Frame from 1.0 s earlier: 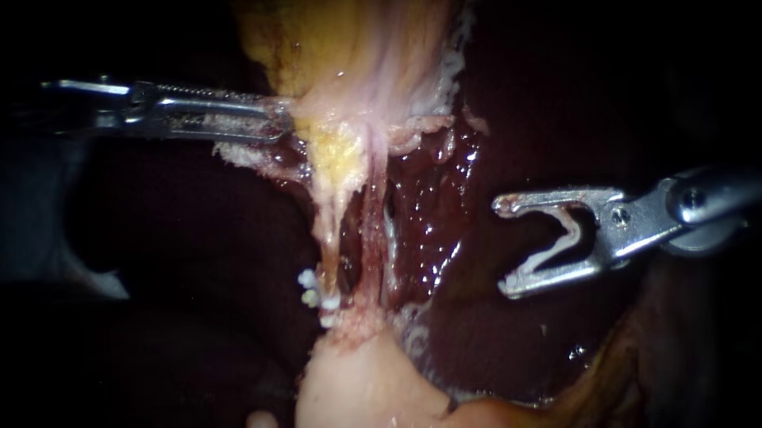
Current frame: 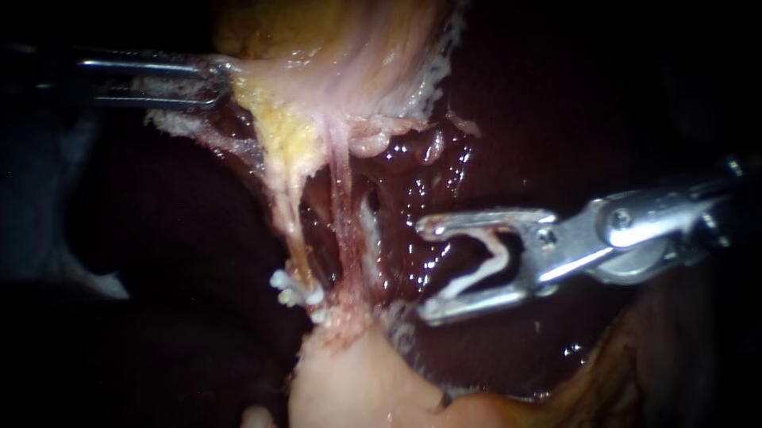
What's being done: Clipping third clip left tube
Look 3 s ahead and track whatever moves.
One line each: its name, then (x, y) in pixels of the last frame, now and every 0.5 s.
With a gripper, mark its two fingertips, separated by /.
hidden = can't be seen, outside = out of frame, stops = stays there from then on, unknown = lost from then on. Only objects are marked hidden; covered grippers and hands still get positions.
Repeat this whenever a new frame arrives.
white surgical clip: (472, 263) (381, 254) (364, 241) (331, 237) (288, 237) (279, 234) (279, 231)
left gripper: (230, 71)/(229, 90) (234, 74)/(232, 94) (236, 75)/(233, 95) (238, 76)/(235, 96) (240, 77)/(238, 96) stops
right gripper: (418, 226)/(421, 314) (339, 222)/(330, 302) (325, 212)/(319, 284) (289, 208)/(283, 279) (244, 207)/(236, 277) (235, 211)/(226, 264) (235, 216)/(225, 247)

